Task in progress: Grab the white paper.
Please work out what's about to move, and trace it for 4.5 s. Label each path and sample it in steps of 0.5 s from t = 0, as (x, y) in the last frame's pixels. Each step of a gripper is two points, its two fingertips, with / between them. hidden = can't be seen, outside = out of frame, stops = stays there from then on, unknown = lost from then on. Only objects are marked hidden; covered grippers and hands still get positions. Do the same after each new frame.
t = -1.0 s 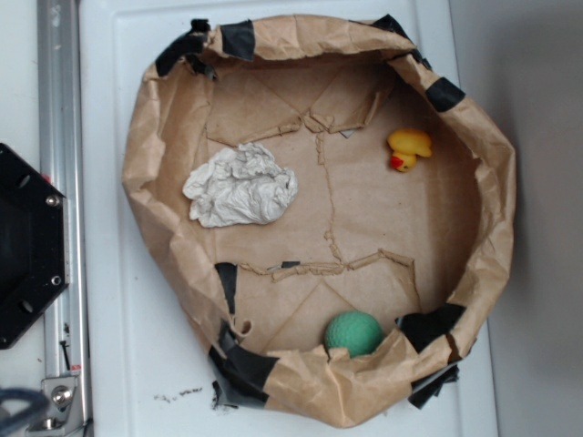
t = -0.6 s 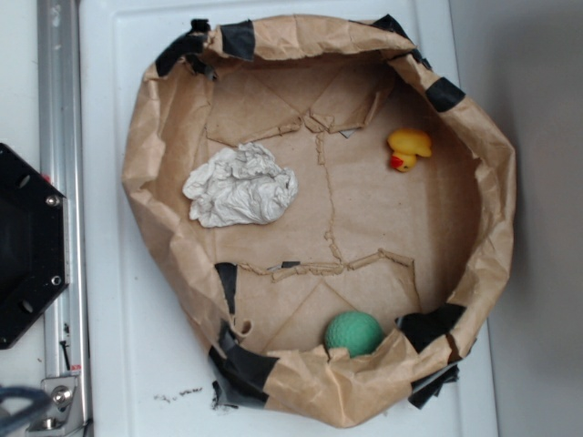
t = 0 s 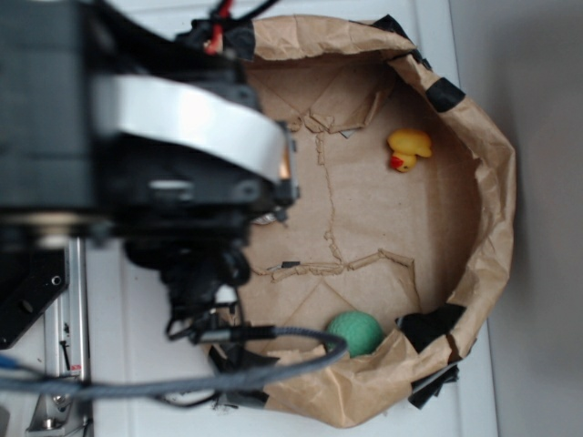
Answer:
crumpled white paper: (240, 186) (240, 185) (240, 183) (245, 172) (250, 170) (247, 172) (252, 171) (260, 170) (264, 169) (247, 156)
robot's right gripper: (214, 152)/(215, 271) (270, 154)/(259, 236) (274, 144)/(267, 212) (310, 135)/(309, 183) (334, 137)/(335, 169) (288, 181)/(271, 240) (292, 173)/(262, 249) (301, 156)/(272, 223) (290, 158)/(271, 203) (277, 155)/(261, 201)

